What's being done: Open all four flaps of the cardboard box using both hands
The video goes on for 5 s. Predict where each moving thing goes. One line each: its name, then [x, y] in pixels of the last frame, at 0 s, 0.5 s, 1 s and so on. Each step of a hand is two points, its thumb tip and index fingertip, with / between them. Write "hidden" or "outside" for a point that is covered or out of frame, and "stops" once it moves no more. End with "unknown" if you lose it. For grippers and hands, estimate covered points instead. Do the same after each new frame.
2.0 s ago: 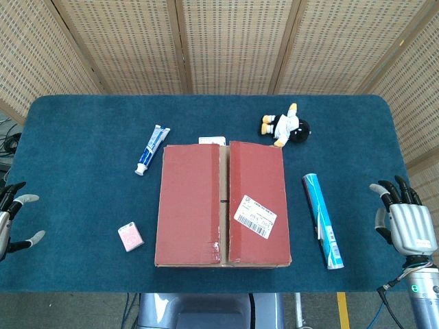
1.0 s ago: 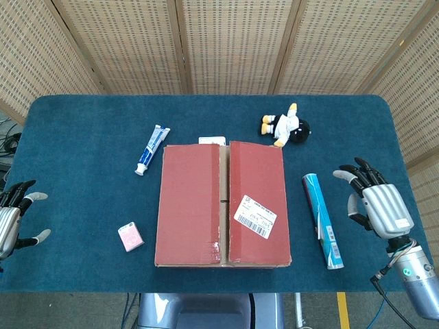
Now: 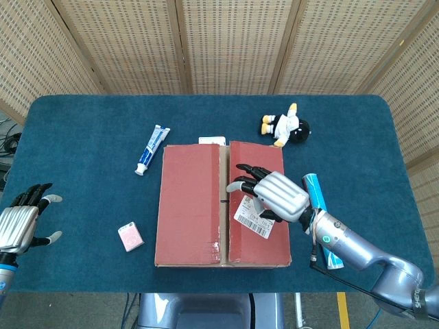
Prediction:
red cardboard box: [223, 205] [223, 205] [223, 205] [223, 205] [223, 205] [224, 205] [225, 205] [234, 204] stops
left robot hand: [61, 232]/[62, 199] [60, 232]/[60, 200] [59, 233]/[60, 201] [58, 234]/[58, 202] [57, 233]/[57, 201] [58, 231]/[58, 198] [60, 230]/[61, 198] [60, 231]/[61, 199] [61, 231]/[62, 198] [75, 223]/[81, 190] [117, 221]/[129, 186]
right robot hand: [256, 199]/[228, 190] [247, 204]/[221, 196] [241, 206]/[215, 199] [239, 205]/[216, 200] [243, 202]/[220, 196] [256, 193]/[233, 185] [283, 180]/[259, 170] [310, 173]/[286, 162] [333, 167]/[309, 156] [343, 167]/[319, 151] [345, 173]/[322, 151]

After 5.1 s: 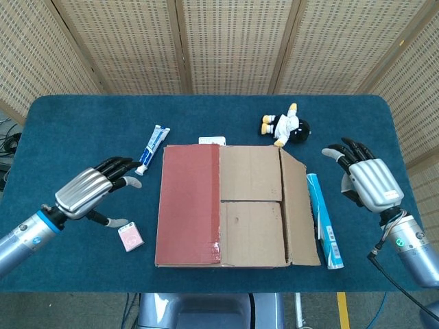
red cardboard box: [235, 207] [235, 207] [235, 207] [235, 207] [235, 207] [235, 207] [234, 206] [232, 206] [218, 205] [208, 206] [216, 208]
left robot hand: [128, 221]/[141, 186] [175, 227]/[194, 194] [209, 231]/[225, 202] [231, 234]/[239, 207] [228, 236]/[227, 214] [221, 230]/[217, 209] [207, 221]/[202, 197] [180, 215]/[174, 189] [145, 211]/[137, 187] [123, 207]/[116, 185] [134, 204]/[137, 171]
right robot hand: [346, 175]/[322, 151] [351, 178]/[329, 154] [357, 179]/[336, 155] [364, 180]/[343, 156] [367, 180]/[347, 155] [367, 179]/[347, 153] [366, 176]/[346, 150] [364, 175]/[344, 149] stops

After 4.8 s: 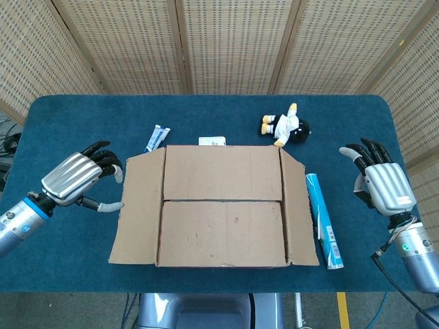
red cardboard box: [215, 208] [217, 208] [217, 208] [217, 208] [217, 207] [217, 206] [217, 206] [218, 201] [218, 193] [218, 188] [218, 197]
left robot hand: [123, 204]/[119, 182] [151, 204]/[165, 154] [167, 204]/[186, 158] [177, 204]/[196, 160] [178, 199]/[195, 154] [176, 186]/[188, 136] [175, 163]/[185, 109] [181, 141]/[188, 86] [183, 125]/[189, 73] [183, 127]/[187, 79] [184, 150]/[181, 119]
right robot hand: [360, 174]/[340, 150] [363, 176]/[342, 151] [366, 175]/[346, 150] [372, 175]/[352, 150] [377, 175]/[357, 149] [377, 175]/[357, 149] [379, 175]/[359, 149] [383, 175]/[364, 149] [387, 176]/[368, 149] [389, 176]/[369, 149] [383, 177]/[364, 150]

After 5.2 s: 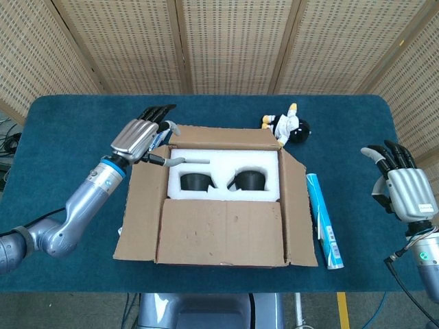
red cardboard box: [218, 201] [218, 201] [218, 201] [218, 201] [218, 201] [218, 202] [218, 203] [218, 204] [218, 212] [218, 226] [218, 223]
left robot hand: [185, 160]/[179, 134] [183, 199]/[181, 178] [185, 213]/[183, 191] [189, 222]/[187, 198] [186, 220]/[187, 200] [184, 220]/[191, 203] [167, 232]/[187, 230] [145, 252]/[178, 267] [134, 265]/[167, 284] [132, 268]/[165, 288] [131, 249]/[156, 247]

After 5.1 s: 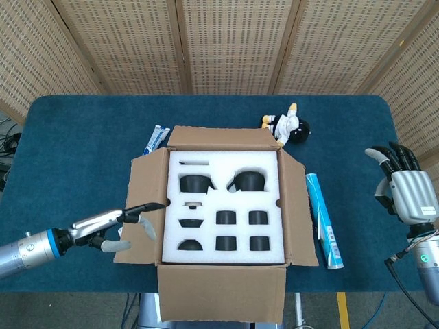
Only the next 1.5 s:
left robot hand: [130, 245]/[154, 239] [106, 222]/[110, 194] [65, 215]/[57, 186] [53, 228]/[42, 199]
right robot hand: [385, 179]/[365, 151] [388, 183]/[371, 154] [388, 193]/[375, 161] [388, 205]/[377, 172]

